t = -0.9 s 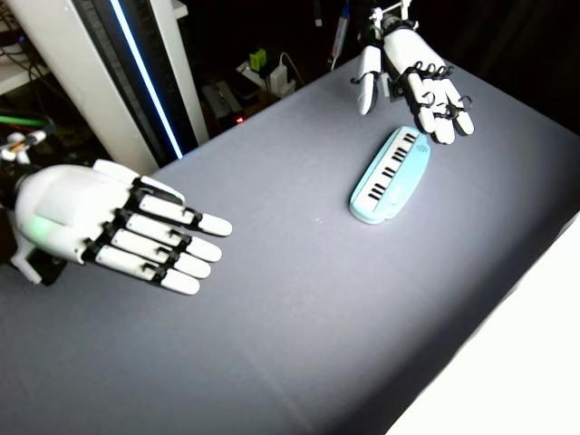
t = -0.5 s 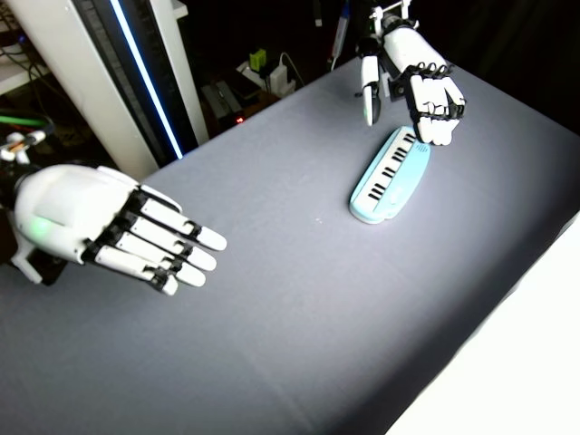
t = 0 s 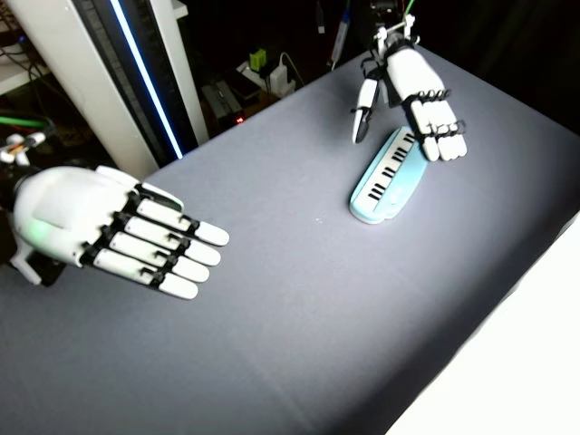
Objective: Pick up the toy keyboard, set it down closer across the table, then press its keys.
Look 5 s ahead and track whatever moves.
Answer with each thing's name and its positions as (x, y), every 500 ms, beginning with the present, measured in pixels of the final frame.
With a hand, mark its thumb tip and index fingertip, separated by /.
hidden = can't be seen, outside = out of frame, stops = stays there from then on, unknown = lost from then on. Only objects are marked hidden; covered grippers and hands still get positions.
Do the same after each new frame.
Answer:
light blue toy keyboard: (391, 175) (391, 175) (391, 175) (388, 172) (372, 174) (317, 219) (278, 252) (275, 261) stops
left robot hand: (181, 207)/(227, 239) (180, 208)/(225, 245) (179, 208)/(222, 246) (179, 209)/(222, 247) (179, 209)/(222, 247) (182, 185)/(226, 221) (184, 172)/(229, 204) (188, 167)/(236, 194) (203, 187)/(257, 213) (216, 196)/(270, 225) (217, 208)/(268, 241)
right robot hand: (356, 141)/(433, 160) (359, 160)/(427, 190) (360, 169)/(423, 203) (358, 169)/(412, 204) (343, 164)/(391, 204) (291, 198)/(319, 256) (257, 220)/(262, 289) (263, 201)/(278, 263) (355, 152)/(400, 179) (373, 138)/(426, 153) (374, 132)/(430, 142)

